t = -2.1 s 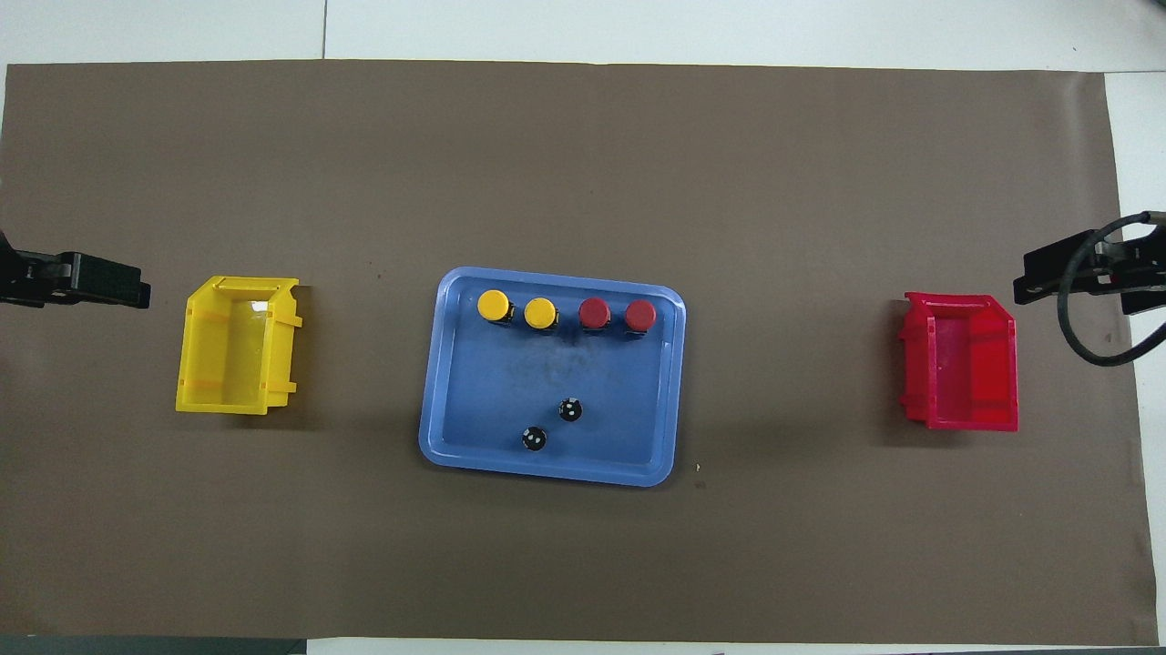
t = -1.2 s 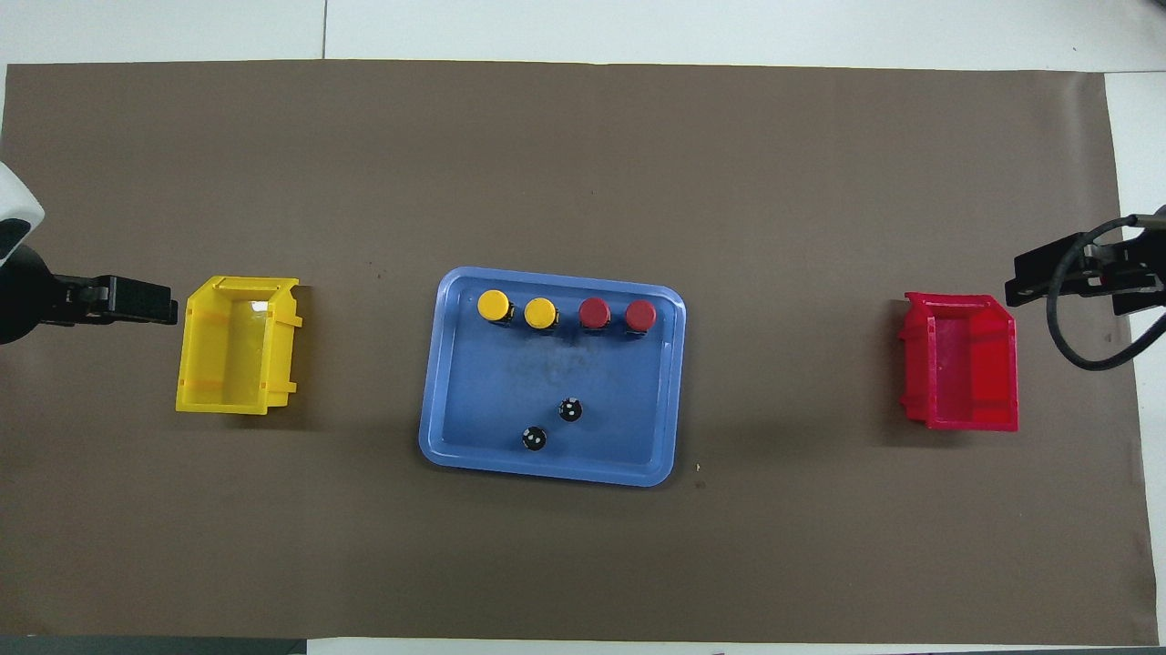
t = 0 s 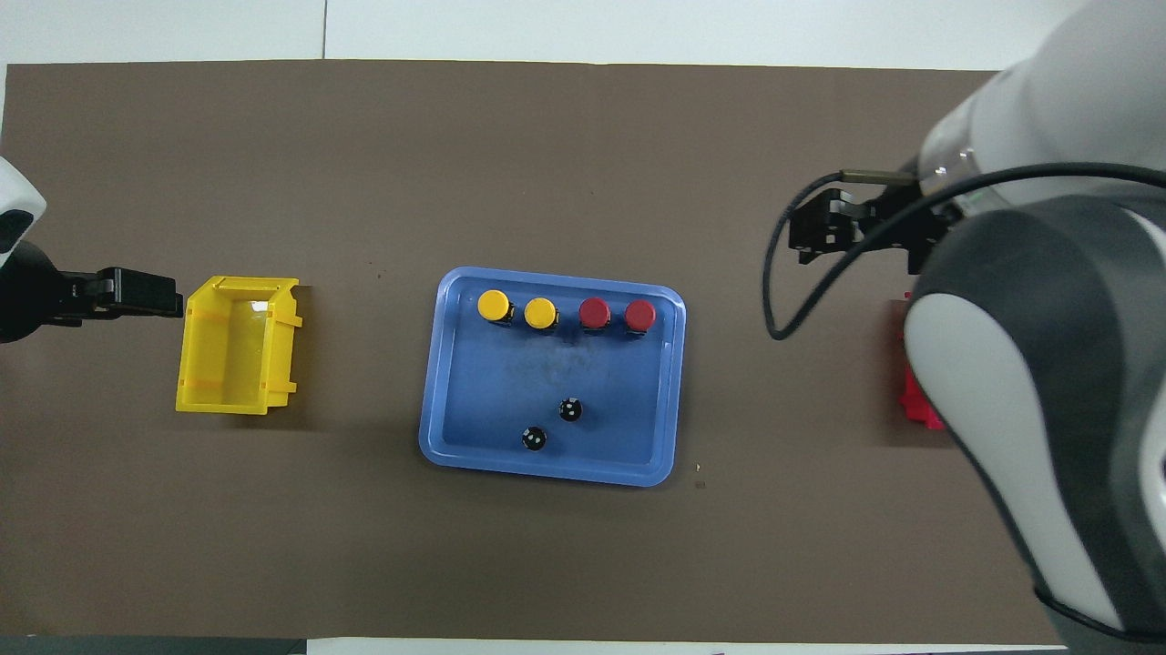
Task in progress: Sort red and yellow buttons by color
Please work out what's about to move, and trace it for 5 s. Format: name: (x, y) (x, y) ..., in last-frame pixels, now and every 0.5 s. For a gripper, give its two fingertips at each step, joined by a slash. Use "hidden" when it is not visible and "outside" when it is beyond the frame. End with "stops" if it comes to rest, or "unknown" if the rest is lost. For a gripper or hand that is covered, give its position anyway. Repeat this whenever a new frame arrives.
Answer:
red button: (639, 317) (639, 317) hidden (639, 317) (639, 317) (639, 317) hidden hidden (900, 273) (986, 328) (976, 346)
robot's left gripper: (171, 304)/(76, 313) (161, 297)/(66, 306) (164, 297)/(69, 306) (160, 290)/(64, 300) (162, 293)/(68, 302) (167, 296)/(73, 305) (163, 296)/(69, 306) (171, 301)/(78, 311) (426, 267)/(350, 280) (512, 267)/(445, 281) (517, 295)/(453, 305)
robot's right gripper: (909, 263)/(809, 253) (751, 237)/(665, 227) (698, 281)/(630, 276) (673, 294)/(621, 293) (667, 304)/(620, 303) (667, 314)/(623, 314) (658, 316)/(627, 315) (673, 303)/(645, 303) (924, 267)/(890, 269) (1028, 320)/(997, 320) (997, 345)/(969, 345)

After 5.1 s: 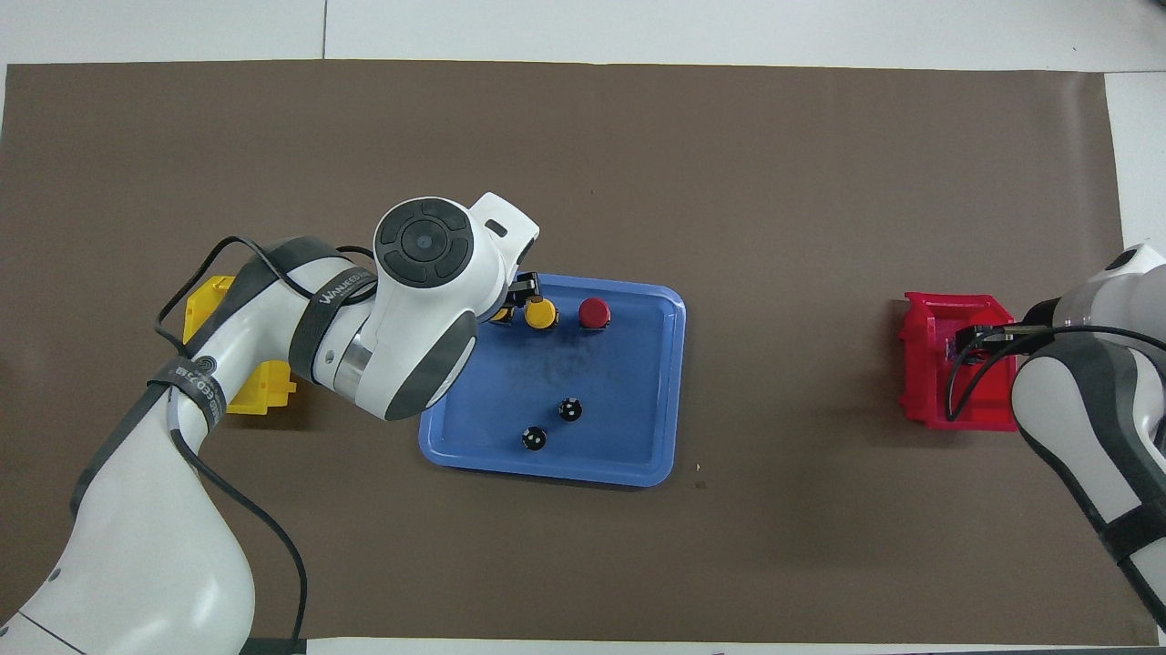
yellow button: (494, 306) (494, 307) (466, 306) (323, 292) (200, 301) (220, 349) (226, 371) stops
robot's left gripper: (515, 297)/(453, 307) (500, 302)/(467, 307) (492, 298)/(461, 303) (357, 287)/(318, 290) (173, 282)/(135, 285) (229, 353)/(195, 355) (241, 368)/(208, 371) (238, 369)/(206, 372) (245, 366)/(194, 370) (235, 349)/(180, 353) (333, 307)/(255, 321)
robot's right gripper: (994, 346)/(966, 345) (987, 352)/(960, 352) (985, 356)/(947, 357) (1002, 343)/(953, 344) (1001, 270)/(942, 270) (803, 246)/(744, 237) (668, 254)/(614, 244) (616, 279)/(568, 273) (622, 293)/(575, 288) (620, 302)/(575, 298) (607, 309)/(577, 306)

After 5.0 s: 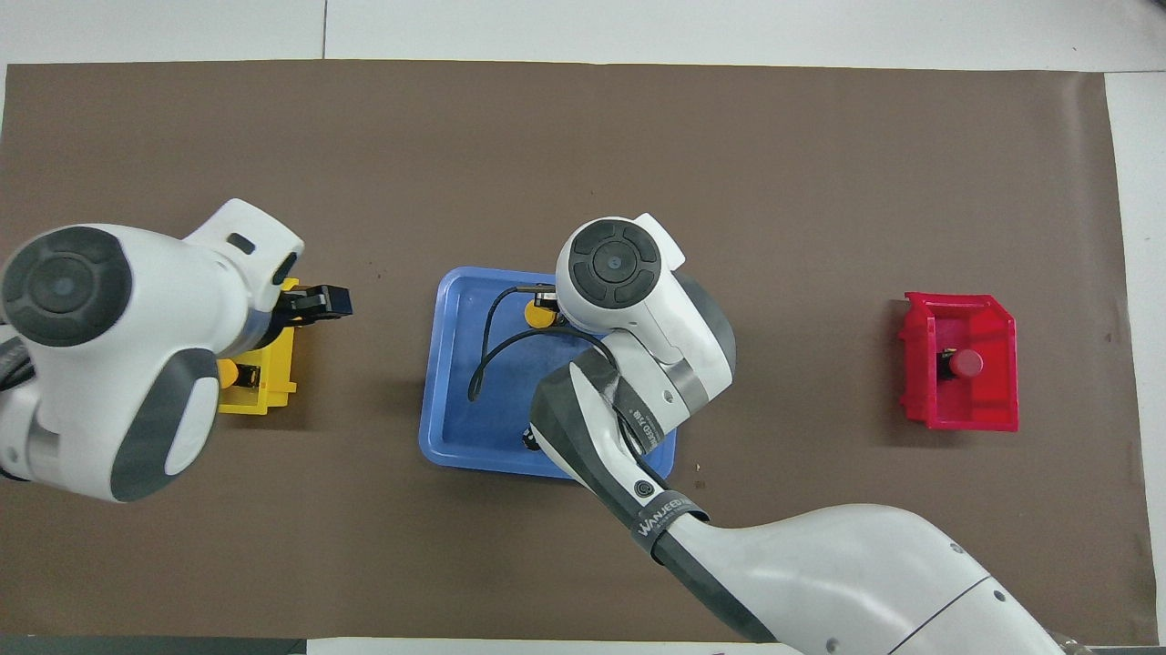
yellow button: (541, 313) (541, 313) (541, 313) hidden hidden (521, 310) (362, 275) (226, 269) (220, 290) (226, 301) (233, 313)
red button: hidden (647, 291) (887, 269) (973, 290) (967, 312) (965, 326) (959, 330) stops
robot's left gripper: (333, 307)/(255, 321) (442, 292)/(370, 305) (571, 312)/(505, 320) (572, 308)/(520, 316) (559, 306)/(521, 312) (544, 304)/(517, 308) (367, 262)/(334, 267) (202, 258)/(171, 260) (233, 280)/(205, 282) (242, 297)/(215, 298) (250, 307)/(224, 308)
robot's right gripper: (607, 309)/(577, 306) (676, 278)/(646, 276) (911, 254)/(877, 255) (990, 275)/(959, 275) (987, 299)/(958, 302) (988, 313)/(959, 315) (980, 317)/(952, 319) (980, 321)/(945, 324) (996, 315)/(947, 319) (1035, 294)/(972, 298) (1083, 288)/(1001, 287)

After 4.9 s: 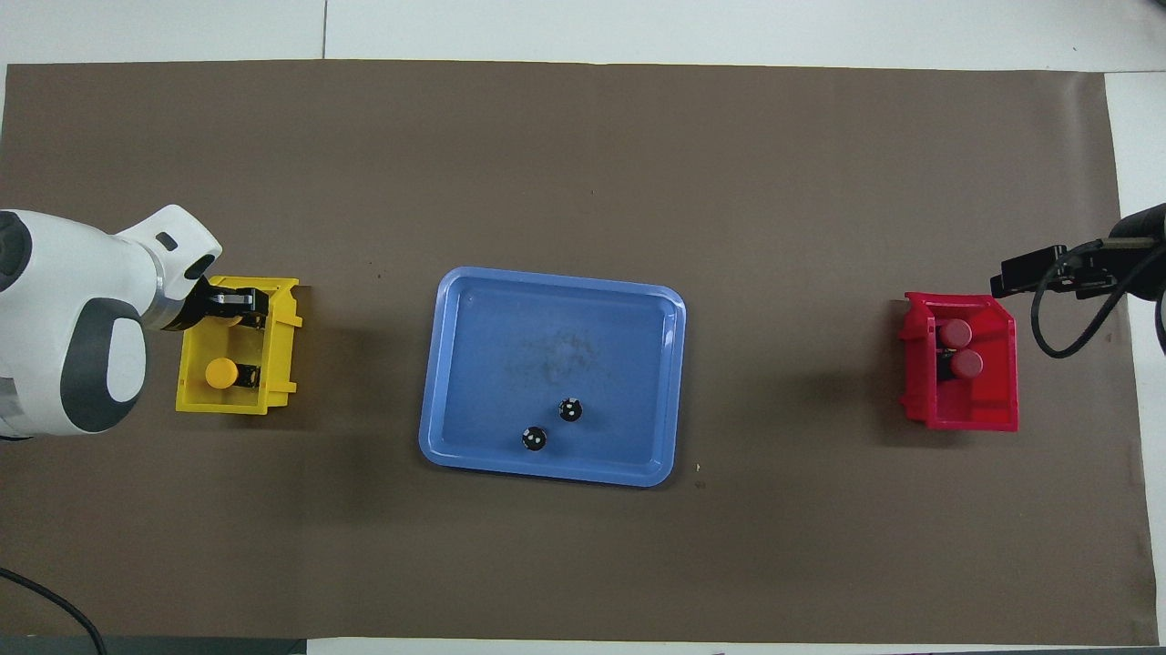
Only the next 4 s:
robot's left gripper: (251, 307)/(224, 307) (237, 308)/(210, 309) (249, 309)/(223, 309) (255, 308)/(229, 309) (254, 308)/(228, 309) (257, 306)/(214, 306) (194, 282)/(133, 282) (160, 294)/(73, 294) (124, 325)/(30, 324)
robot's right gripper: (1077, 288)/(997, 287) (1125, 314)/(1036, 313) outside/(1076, 329) outside/(1099, 324) outside/(1090, 326) stops

